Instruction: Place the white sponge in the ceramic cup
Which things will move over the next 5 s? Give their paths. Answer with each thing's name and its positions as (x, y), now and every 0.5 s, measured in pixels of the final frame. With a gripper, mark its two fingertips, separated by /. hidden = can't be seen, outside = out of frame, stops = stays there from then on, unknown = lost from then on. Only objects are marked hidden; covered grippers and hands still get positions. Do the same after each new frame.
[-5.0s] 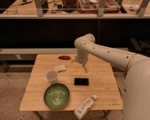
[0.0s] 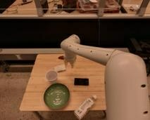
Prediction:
robot's right gripper: (73, 67)/(65, 64) (74, 67)/(66, 64) (71, 68)/(64, 64) (70, 68)/(63, 65) (69, 68)/(61, 65) (68, 68)/(60, 66) (68, 67)/(60, 65) (70, 66)/(58, 62) (69, 63)/(57, 56) (67, 66)/(56, 58) (66, 69)/(57, 60)

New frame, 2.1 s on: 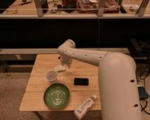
white sponge: (60, 68) (60, 68) (60, 68) (60, 68) (60, 68) (60, 68) (60, 68) (60, 67) (59, 66) (59, 66) (59, 65)
robot's right gripper: (69, 67)/(61, 65) (68, 68)/(60, 66) (68, 67)/(60, 65) (70, 65)/(58, 60) (68, 63)/(57, 56) (66, 67)/(56, 59) (66, 70)/(57, 61) (65, 72)/(59, 61) (65, 70)/(59, 59) (63, 67)/(60, 62) (62, 66)/(59, 61)

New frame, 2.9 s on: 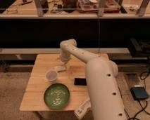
white sponge: (60, 68) (60, 68) (59, 67) (59, 66) (59, 65) (59, 64) (59, 63) (58, 62) (58, 61) (58, 60) (58, 60)
robot's right gripper: (66, 69)/(57, 60) (65, 72)/(59, 61) (65, 70)/(59, 60) (63, 67)/(60, 62) (63, 67)/(60, 62) (63, 65)/(60, 60) (63, 65)/(60, 61) (65, 63)/(61, 58) (64, 63)/(61, 58) (64, 61)/(61, 56) (64, 59)/(60, 54)

